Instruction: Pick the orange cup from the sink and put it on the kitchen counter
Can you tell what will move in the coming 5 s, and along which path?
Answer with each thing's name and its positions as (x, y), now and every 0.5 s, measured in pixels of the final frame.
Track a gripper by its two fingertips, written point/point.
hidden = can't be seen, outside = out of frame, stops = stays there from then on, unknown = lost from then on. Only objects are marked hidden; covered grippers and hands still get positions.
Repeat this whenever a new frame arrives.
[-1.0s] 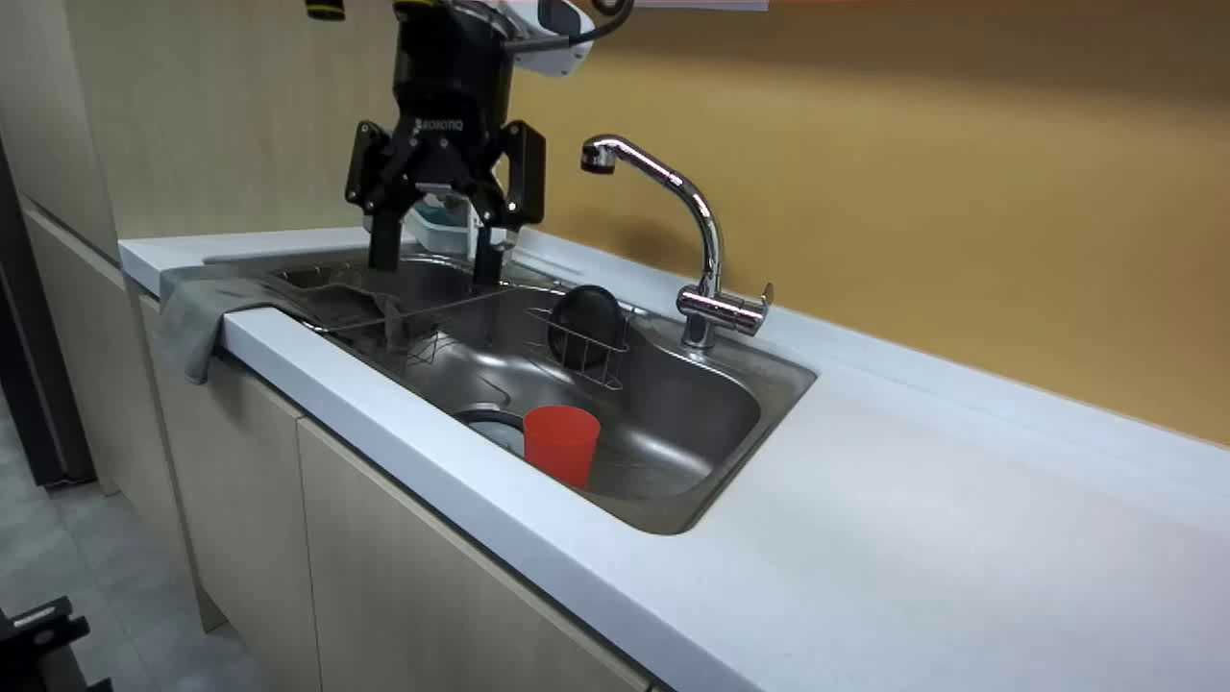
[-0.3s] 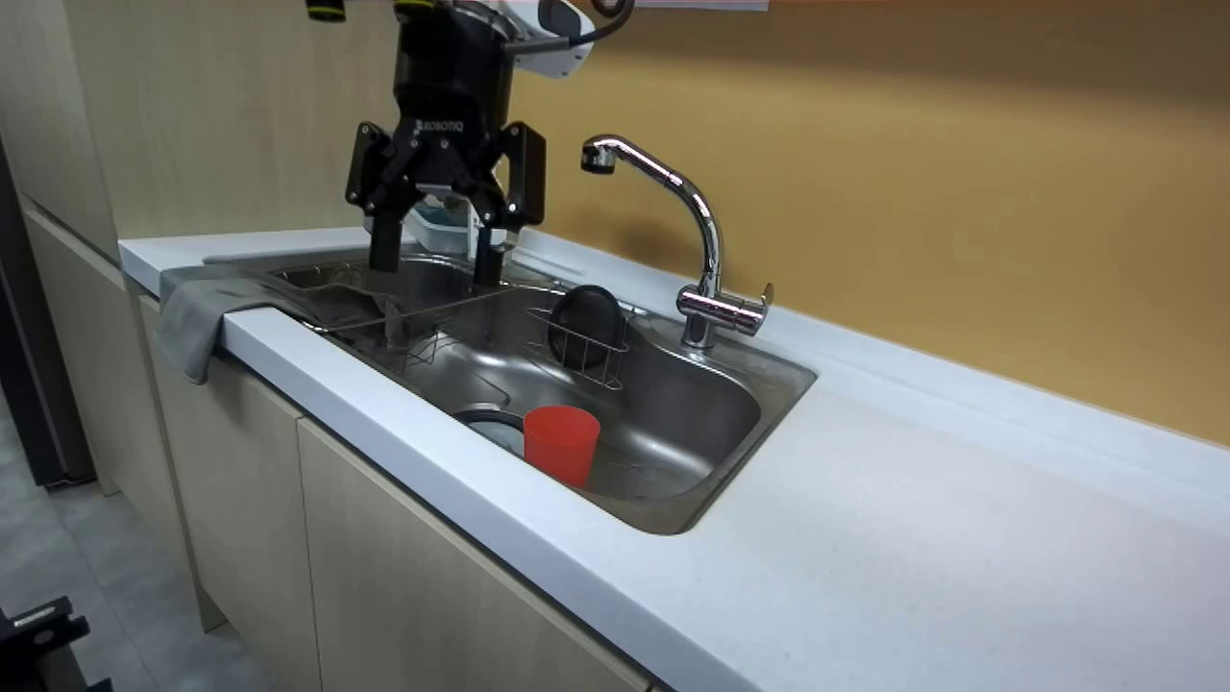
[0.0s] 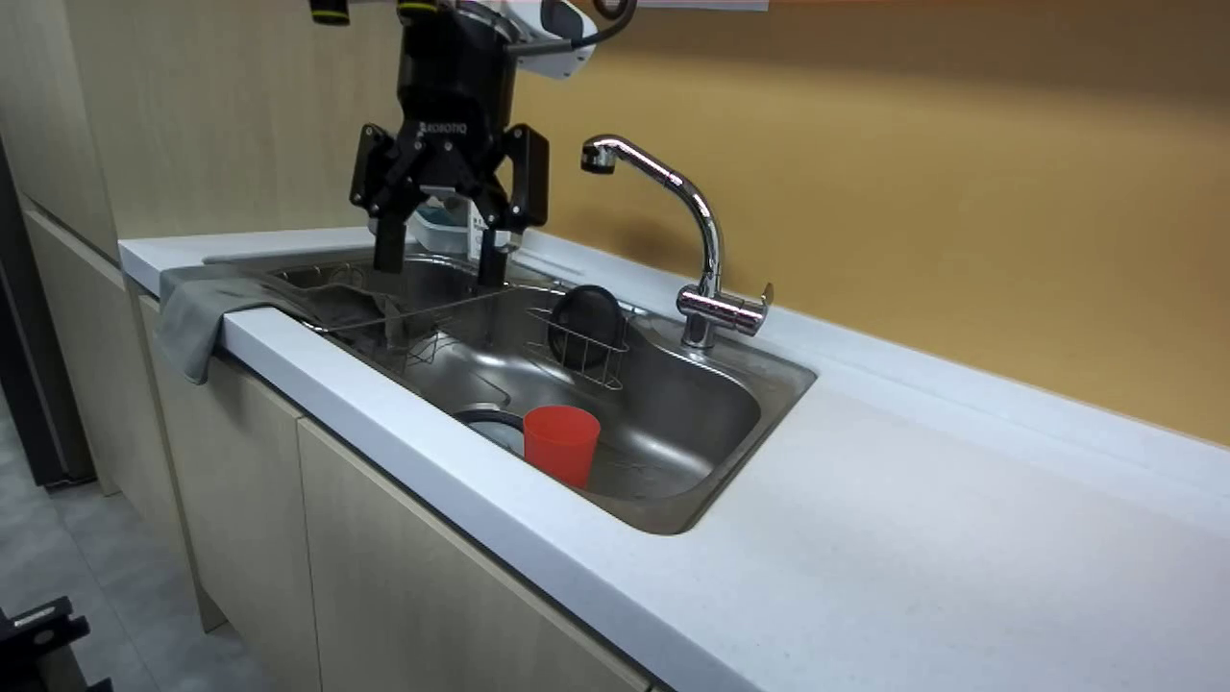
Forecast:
orange plastic cup: (561, 471) (561, 471) (561, 471) (561, 471) (561, 471) (561, 471) (557, 473) (546, 475) (551, 434) (582, 362) (638, 338)
gripper: (486, 285)/(391, 272) (556, 308)/(472, 294) (578, 337)/(502, 324) (586, 377)/(520, 361) (613, 431)/(551, 406) (602, 463)/(546, 432) (585, 485)/(553, 464) (571, 478)/(567, 476) (577, 442)/(575, 441) (610, 335)/(607, 335) (695, 313)/(691, 312)

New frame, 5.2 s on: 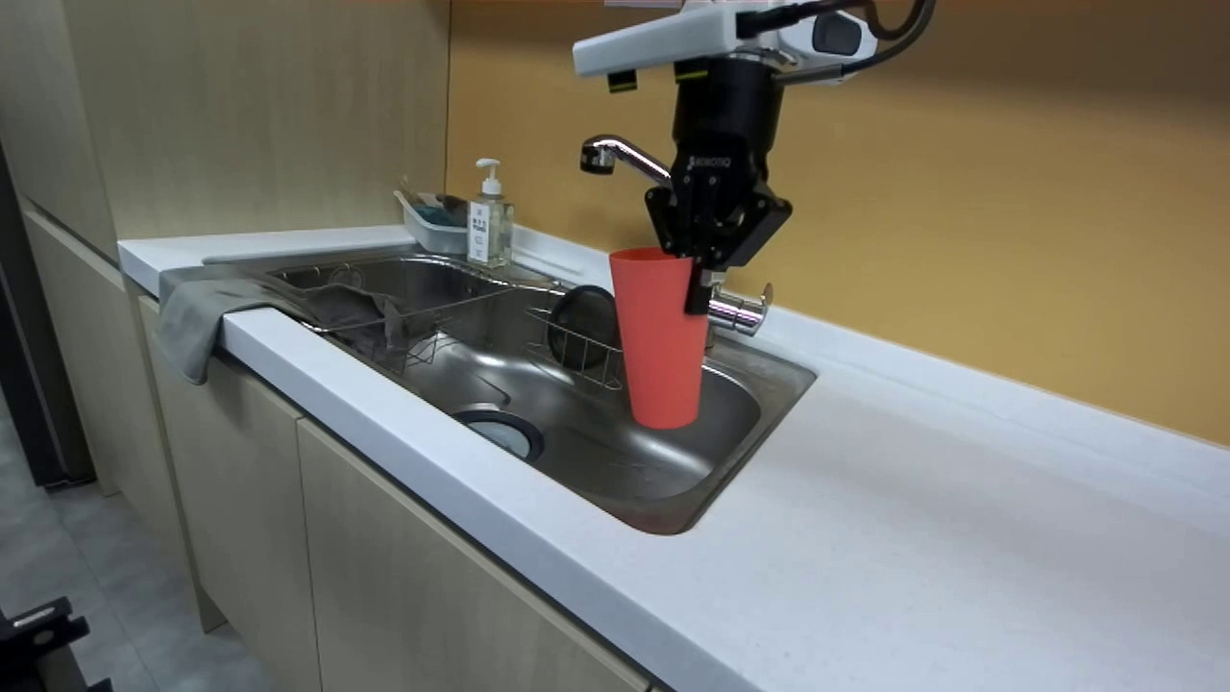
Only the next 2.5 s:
orange plastic cup: (661, 334) (729, 386) (766, 407) (783, 411) (796, 413) (810, 415)
gripper: (696, 314)/(693, 313) (763, 369)/(760, 368) (809, 399)/(806, 397) (817, 406)/(815, 403) (844, 419)/(832, 409) (889, 418)/(840, 379)

